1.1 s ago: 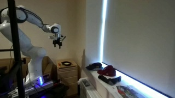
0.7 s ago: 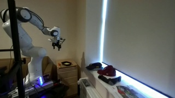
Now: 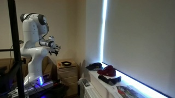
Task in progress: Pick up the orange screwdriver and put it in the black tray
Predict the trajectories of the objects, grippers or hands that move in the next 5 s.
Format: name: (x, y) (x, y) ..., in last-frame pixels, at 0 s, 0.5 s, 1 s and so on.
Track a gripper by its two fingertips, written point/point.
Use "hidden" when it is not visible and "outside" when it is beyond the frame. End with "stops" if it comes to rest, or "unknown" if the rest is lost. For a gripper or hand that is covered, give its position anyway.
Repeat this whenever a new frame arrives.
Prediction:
gripper: (56, 56)/(51, 55) (57, 58)/(52, 57) (59, 61)/(55, 61) (60, 61)/(55, 62) (58, 63)/(53, 64) (60, 64)/(55, 65) (61, 64)/(56, 65) (62, 64)/(57, 65) (61, 65)/(57, 65) (59, 65)/(57, 65) (59, 64)/(57, 64)

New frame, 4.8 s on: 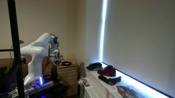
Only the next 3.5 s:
orange screwdriver: (58, 65) (58, 60) (61, 60) (64, 61) (65, 62) (66, 63) stops
gripper: (59, 65)/(57, 65) (59, 60)/(58, 61) (67, 56)/(65, 57) (66, 59)/(65, 59) (66, 62)/(65, 62) (67, 62)/(66, 63) (68, 61)/(65, 63) (67, 59)/(63, 60)

